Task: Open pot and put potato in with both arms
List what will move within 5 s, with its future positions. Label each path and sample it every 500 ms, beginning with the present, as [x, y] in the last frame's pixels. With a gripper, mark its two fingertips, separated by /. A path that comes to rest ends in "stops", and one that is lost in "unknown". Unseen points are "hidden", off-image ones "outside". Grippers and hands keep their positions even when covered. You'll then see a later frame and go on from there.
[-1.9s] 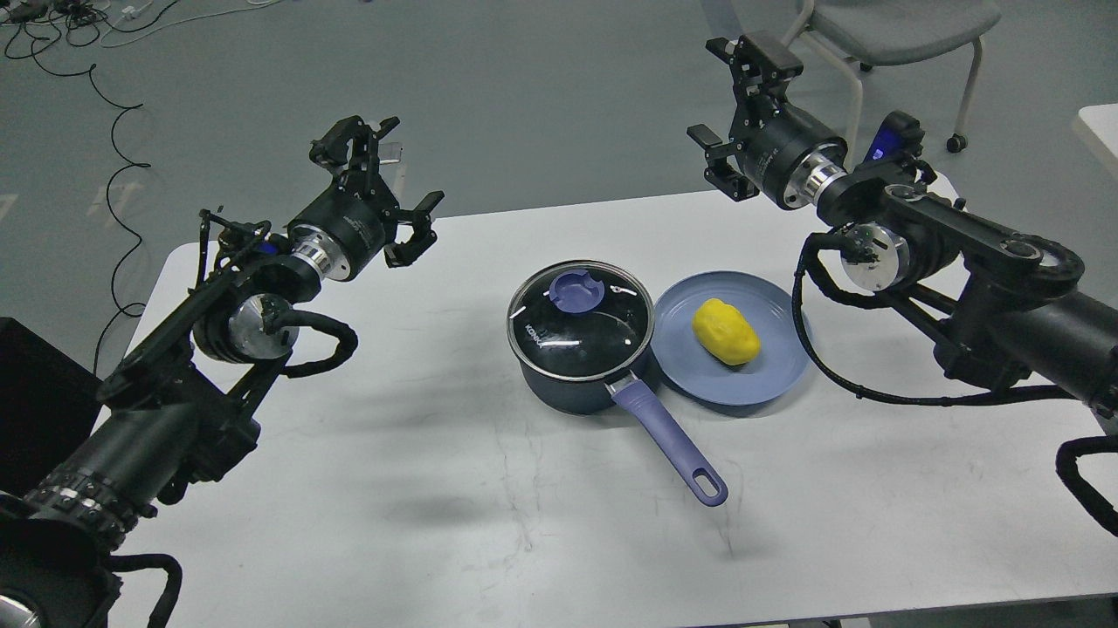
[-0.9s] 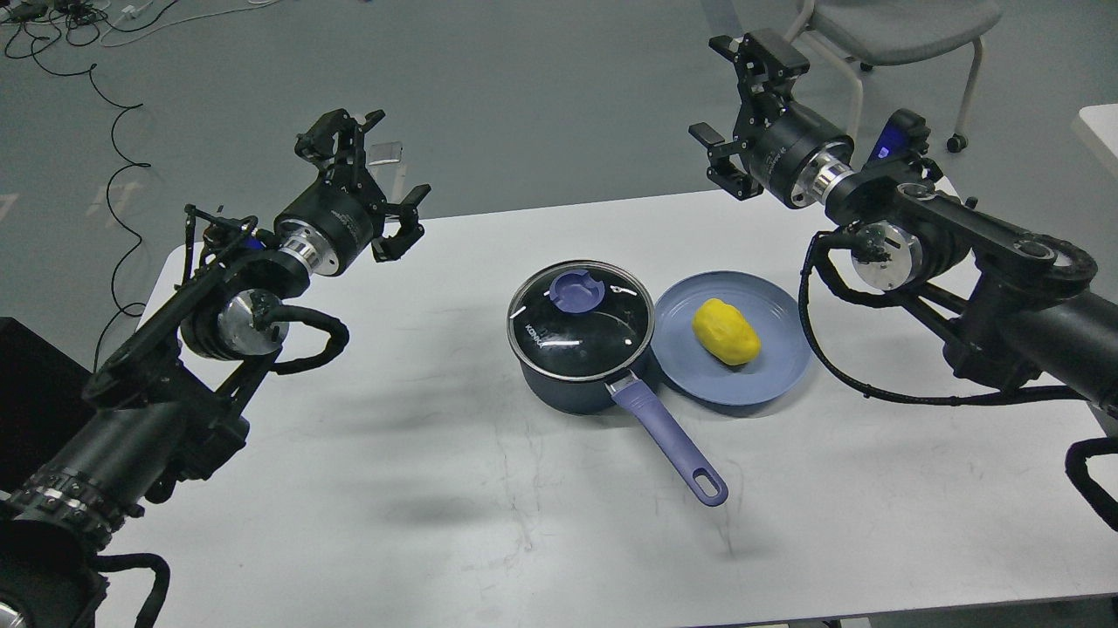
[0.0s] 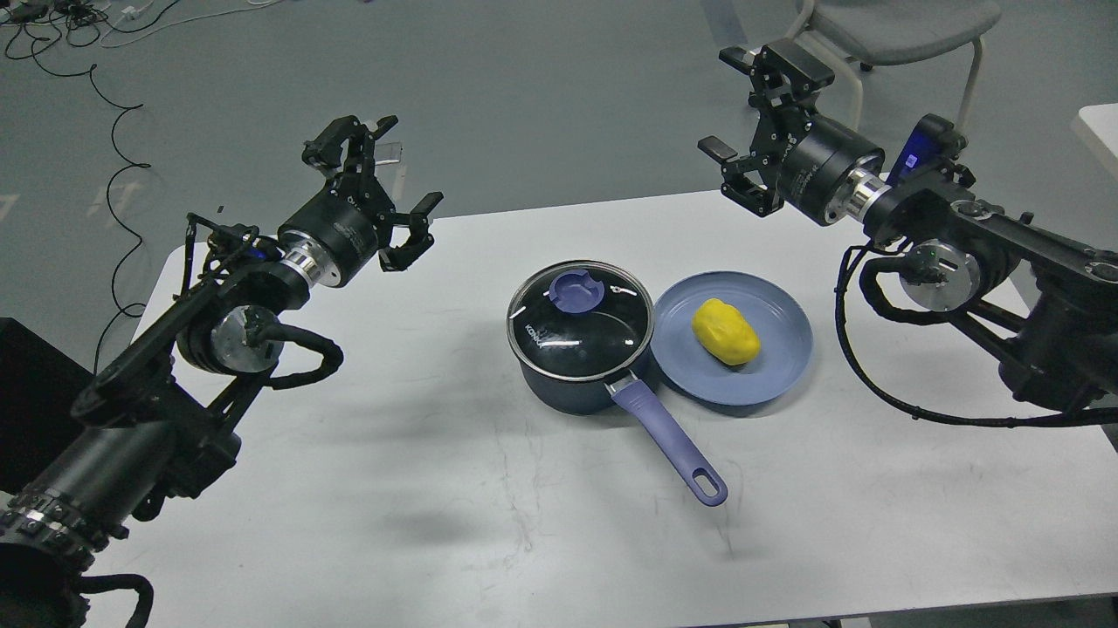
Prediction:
robot's left gripper: [389, 116]/[434, 185] [355, 91]/[390, 158] [425, 100]/[381, 122] [623, 254]/[571, 195] [642, 297]/[593, 244] [633, 301]/[587, 253] [628, 309]/[583, 263] [617, 308]/[578, 270] [615, 311]/[574, 271] [614, 311]/[582, 280] [611, 296]/[578, 266]
robot's right gripper: [718, 56]/[696, 140] [746, 47]/[722, 131] [896, 54]/[845, 136] [919, 64]/[866, 145] [941, 79]/[889, 159] [947, 84]/[897, 162] [949, 92]/[900, 170] [949, 95]/[901, 172] [948, 107]/[903, 183] stops

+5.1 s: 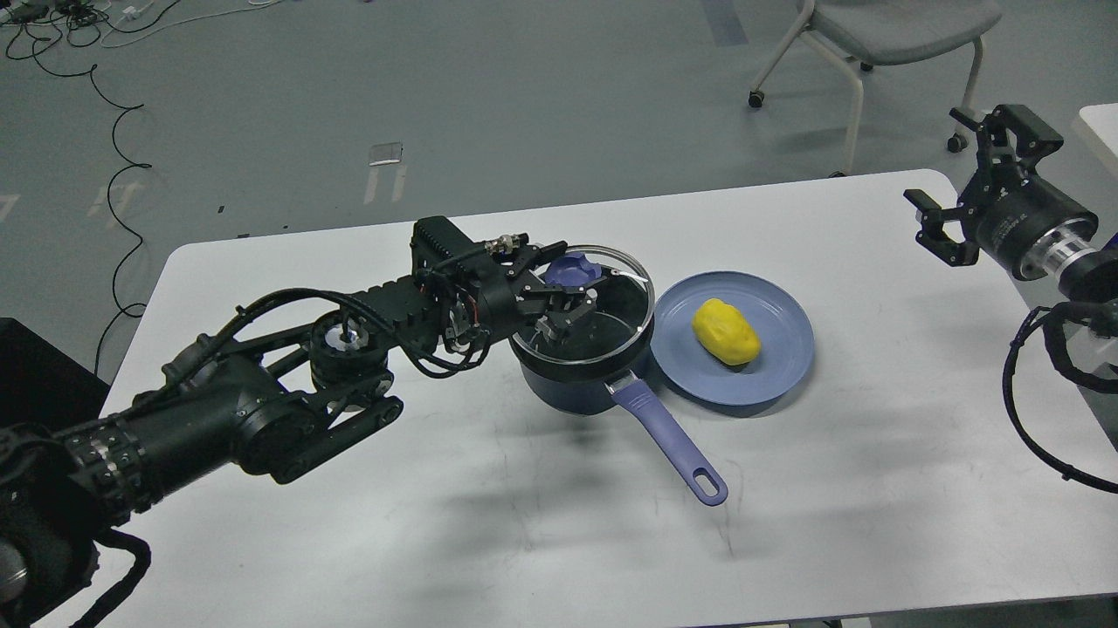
glass lid with blue knob: [582, 305] [491, 260] [416, 310] [396, 368] [394, 386] stops
yellow potato: [727, 331] [727, 331] [727, 331] [727, 331] [727, 331] [727, 331] [726, 331] [724, 331] [733, 322] [718, 326] [662, 207]
robot's left gripper: [610, 286]/[577, 256] [507, 243]/[472, 216] [416, 321]/[381, 299] [415, 359]/[380, 339] [424, 378]/[374, 352] [413, 273]/[358, 262] [330, 21]/[325, 90] [294, 33]/[304, 110] [286, 69]/[293, 142] [276, 78]/[283, 149] [281, 81]/[287, 151]
robot's right gripper: [951, 111]/[906, 186] [950, 99]/[903, 176] [945, 97]/[899, 174] [946, 97]/[899, 173] [945, 98]/[899, 174] [909, 101]/[877, 178] [759, 248]/[808, 241] [719, 333]/[762, 299] [714, 343]/[755, 311] [698, 348]/[716, 332] [642, 233]/[661, 217]

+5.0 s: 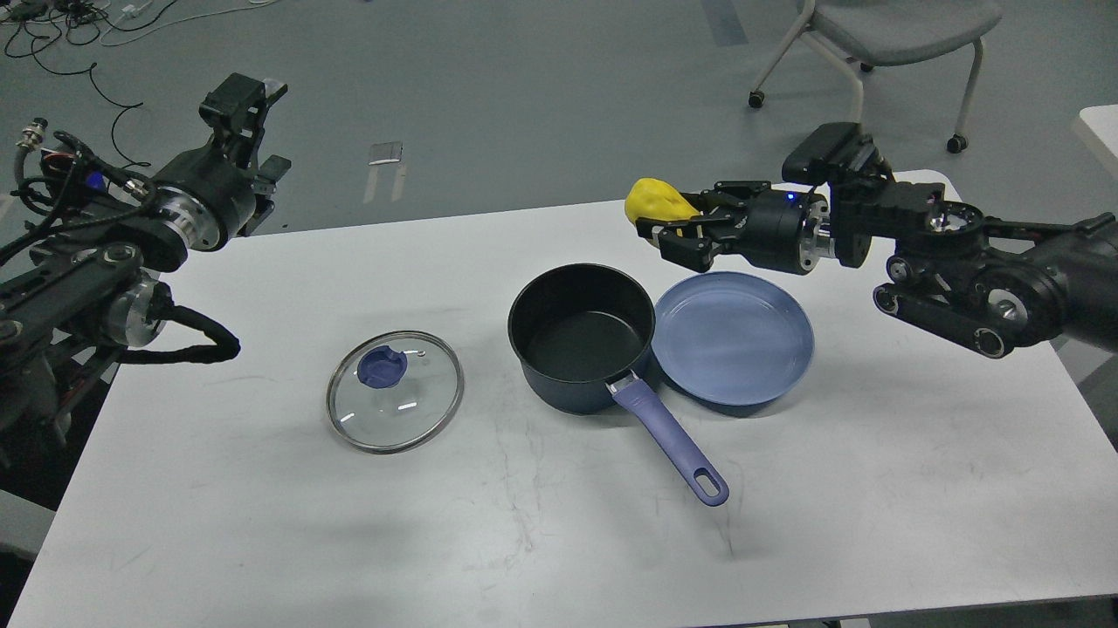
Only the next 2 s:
yellow potato: [660, 204] [575, 321] [569, 338] [584, 355] [594, 365]
robot's left gripper: [281, 81]/[287, 151] [284, 76]/[291, 147] [335, 75]/[357, 152] [297, 132]/[355, 197] unknown
robot's right gripper: [639, 230]/[658, 215] [554, 327]/[595, 289] [618, 52]/[645, 101] [792, 18]/[752, 109] unknown

